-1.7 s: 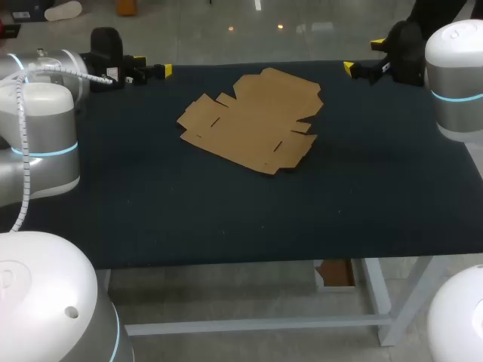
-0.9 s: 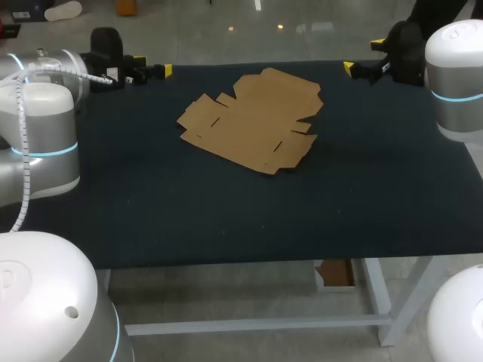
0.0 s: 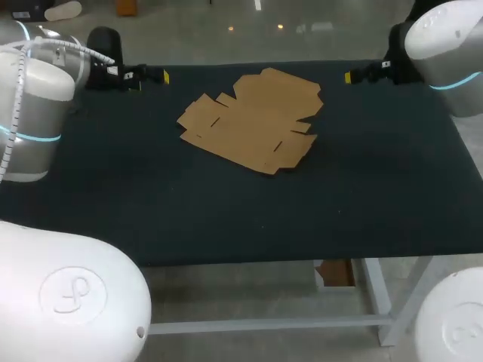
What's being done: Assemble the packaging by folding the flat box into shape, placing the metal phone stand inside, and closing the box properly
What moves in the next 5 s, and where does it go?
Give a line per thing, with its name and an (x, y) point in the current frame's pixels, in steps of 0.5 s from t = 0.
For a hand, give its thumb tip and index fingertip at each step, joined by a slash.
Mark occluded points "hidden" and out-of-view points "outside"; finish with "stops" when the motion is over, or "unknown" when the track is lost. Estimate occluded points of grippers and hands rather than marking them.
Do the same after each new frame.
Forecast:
robot's left gripper: (148, 82) (148, 89) (151, 84) (150, 92) (151, 104) stops
robot's right gripper: (367, 77) (374, 84) (373, 83) (372, 97) (367, 117) (360, 119) (332, 137) (323, 151) (316, 158) (307, 155) (301, 154)

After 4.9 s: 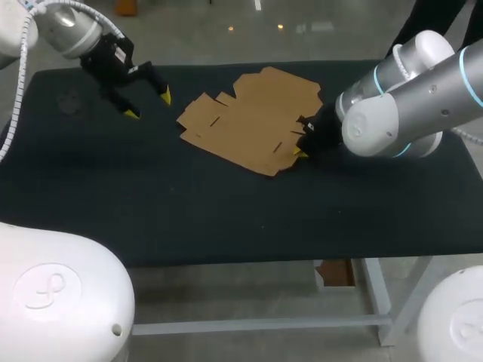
flat brown cardboard box: (253, 121) (246, 133) (240, 145) (235, 155) (235, 156) (232, 162) (230, 167) (230, 172) (230, 176) stops
white and blue hockey stick: hidden hidden hidden hidden (479, 3) (479, 5) (480, 6) (465, 11) (439, 17) (391, 34) (343, 69)
human hand: outside outside outside outside outside outside outside outside (411, 4)/(409, 6) outside (328, 2)/(313, 6)
robot's right gripper: (301, 154) (302, 158) (300, 168) (301, 173) (307, 164) (300, 166) (298, 169) (299, 173) (300, 177) (318, 160) (345, 138)

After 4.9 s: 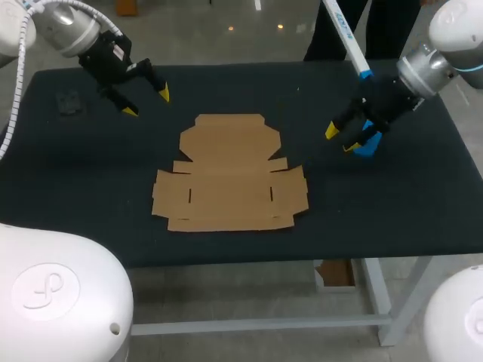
flat brown cardboard box: (230, 176) (202, 155) (167, 145) (157, 149) stops
white and blue hockey stick: (355, 54) (271, 62) (261, 38) (287, 29) (302, 30) (303, 30) (310, 30) (306, 30) (299, 30) (297, 31) (294, 31)
robot's left gripper: (148, 103) (142, 103) (136, 116) (131, 118) (130, 120) (135, 120) (133, 125) (136, 150) (142, 166) (147, 180) (149, 184)
robot's right gripper: (341, 141) (350, 136) (342, 141) (339, 139) (338, 137) (338, 136) (327, 137) (328, 127) (335, 130) stops

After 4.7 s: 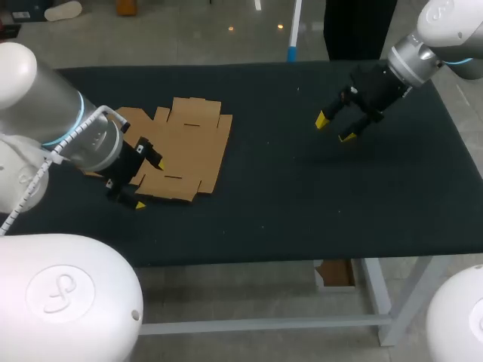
flat brown cardboard box: (157, 149) (157, 149) (157, 149) (157, 149) (160, 145) (163, 140) (171, 139) (180, 141) (185, 142) stops
white and blue hockey stick: (295, 31) (293, 31) (286, 31) (294, 31) (292, 31) (292, 31) (294, 31) (292, 31) (299, 30) (308, 30) (321, 30)
robot's left gripper: (147, 185) (151, 186) (155, 194) (158, 194) (156, 189) (155, 182) (156, 175) (152, 176) (151, 174) (144, 178) (148, 180)

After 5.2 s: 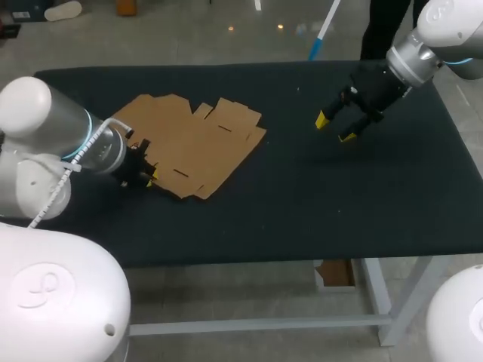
flat brown cardboard box: (185, 143) (192, 143) (209, 149) (217, 153) (217, 153) (217, 153) (217, 153) (221, 156) (224, 159) (228, 161) (232, 162)
white and blue hockey stick: (324, 30) (334, 30) (336, 30) (330, 30) (308, 30) (270, 31) (269, 31) (280, 31) (291, 31) (302, 31) (308, 31)
robot's left gripper: (150, 179) (150, 173) (153, 171) (156, 163) (147, 160) (146, 163) (152, 174) (154, 174) (155, 170) (159, 167) (164, 167)

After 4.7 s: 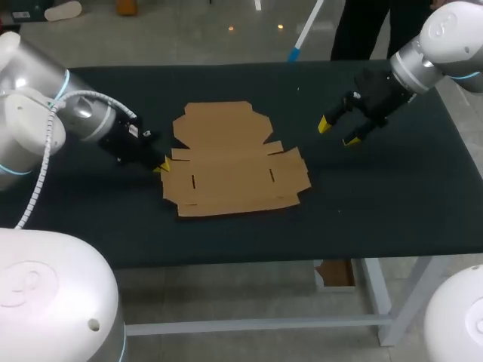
flat brown cardboard box: (231, 161) (232, 162) (233, 163) (233, 164) (232, 166) (232, 170) stops
white and blue hockey stick: (306, 31) (309, 31) (346, 30) hidden hidden hidden (383, 2) (354, 29) hidden hidden hidden
robot's left gripper: (163, 167) (163, 166) (163, 173) (165, 175) (164, 180) (163, 183) (154, 177) (141, 153) (131, 118) (127, 106) (130, 117)

